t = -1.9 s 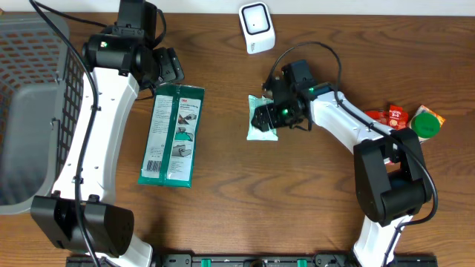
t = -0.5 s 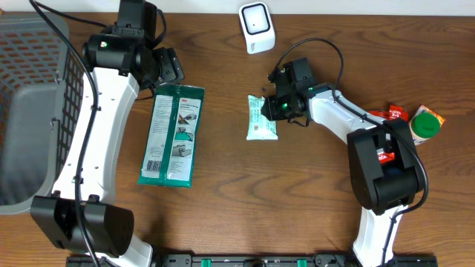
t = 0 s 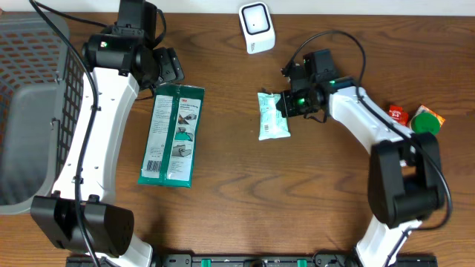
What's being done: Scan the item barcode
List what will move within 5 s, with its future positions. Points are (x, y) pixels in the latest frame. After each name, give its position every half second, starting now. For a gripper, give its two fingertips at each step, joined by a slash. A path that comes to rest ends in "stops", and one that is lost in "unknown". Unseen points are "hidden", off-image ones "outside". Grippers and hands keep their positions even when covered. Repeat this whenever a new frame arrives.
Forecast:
small mint-green wipes packet: (273, 116) (300, 112) (304, 112) (305, 113) (298, 119) (292, 125) (286, 129) (297, 132) (306, 135) (305, 137) (303, 139)
robot's right gripper: (279, 106)/(279, 106) (305, 102)/(305, 102) (311, 103)/(311, 103) (318, 111)/(318, 111) (307, 115)/(307, 115) (292, 120)/(292, 120) (291, 121)/(291, 121) (309, 121)/(309, 121) (289, 134)/(296, 129) (272, 127)/(284, 121) (301, 122)/(301, 122)

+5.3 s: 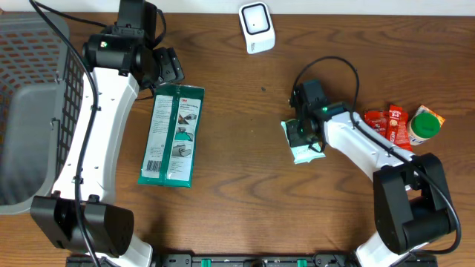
small mint-green wipes packet: (303, 140) (303, 140) (303, 140) (303, 140) (303, 140) (303, 140) (303, 140) (303, 140) (302, 140) (301, 138) (298, 127)
robot's right gripper: (298, 136)/(298, 136) (294, 121)/(294, 121) (292, 126)/(292, 126) (286, 118)/(305, 114) (287, 132)/(318, 118) (293, 136)/(322, 128) (289, 144)/(315, 137) (291, 144)/(312, 138) (291, 144)/(313, 139) (292, 144)/(312, 139) (299, 141)/(311, 138)

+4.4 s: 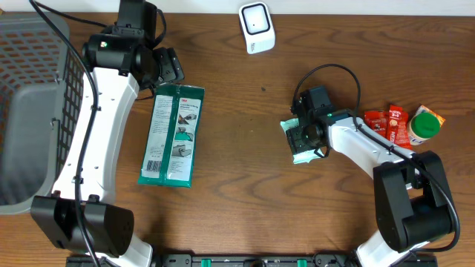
small mint-green wipes packet: (302, 140) (299, 129) (295, 117) (290, 98) (277, 49) (262, 9) (254, 7) (253, 12) (255, 17) (323, 36) (369, 67)
robot's right gripper: (292, 144)/(312, 139) (299, 147)/(311, 144) (289, 119)/(298, 119) (287, 107)/(291, 109) (271, 55)/(279, 56) outside (250, 0)/(257, 1) (252, 12)/(259, 13) (255, 18)/(262, 18) (337, 33)/(347, 35) (364, 90)/(374, 90)

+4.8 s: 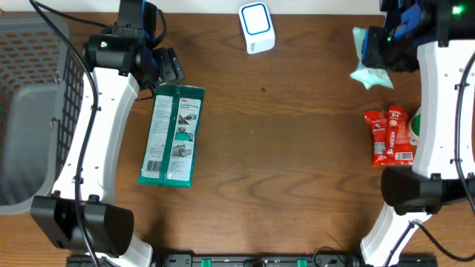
small mint-green wipes packet: (371, 58) (367, 80) (362, 102) (358, 125) stops
robot's left gripper: (139, 83)/(172, 72) (139, 83)/(172, 72) (139, 83)/(172, 72) (139, 83)/(172, 72) (138, 83)/(172, 72) (139, 83)/(172, 72) (139, 83)/(172, 72) (138, 83)/(172, 72) (131, 85)/(162, 75) (141, 101)/(145, 101) (138, 120)/(140, 120)
robot's right gripper: (367, 64)/(377, 66) (361, 113)/(371, 113) (356, 124)/(377, 121) (339, 119)/(358, 117) (338, 128)/(351, 128) (316, 122)/(334, 124) (241, 124)/(257, 123) (211, 116)/(230, 117) (202, 114)/(225, 117) (195, 120)/(213, 122) (190, 126)/(208, 127)

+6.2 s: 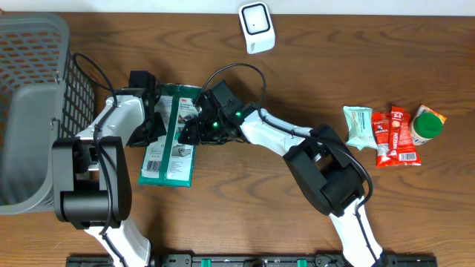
large green and white 3M package: (172, 135) (174, 133) (175, 130) (176, 130) (204, 126) (238, 99) (257, 74) (276, 49) (271, 38) (268, 29) (266, 24)
robot's left gripper: (144, 141)/(146, 140) (145, 142)/(146, 141) (150, 140)/(152, 139) (154, 137)/(156, 136) (133, 118)/(146, 112) (120, 126)/(149, 113) stops
robot's right gripper: (179, 141)/(193, 142) (178, 142)/(186, 142) (174, 140)/(183, 139) (178, 141)/(178, 141) (209, 134)/(209, 134) (241, 125)/(241, 125) (265, 97)/(265, 97) (278, 62)/(278, 62) (267, 48)/(267, 48) (266, 45)/(266, 45) (264, 40)/(264, 40)

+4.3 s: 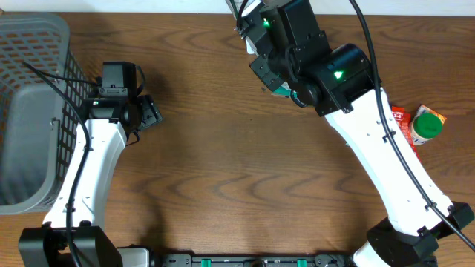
large green and white 3M package: (269, 31) (267, 26) (260, 16) (247, 7) (241, 7) (243, 10) (250, 13) hidden (352, 48) (346, 63) (335, 88)
robot's right gripper: (267, 48)/(267, 48) (265, 44)/(265, 44) (259, 13)/(259, 13) outside (243, 2)/(243, 2) (239, 11)/(239, 11) (245, 16)/(245, 16) (256, 11)/(256, 11) (337, 36)/(337, 36) (350, 92)/(350, 92) (334, 114)/(361, 114)

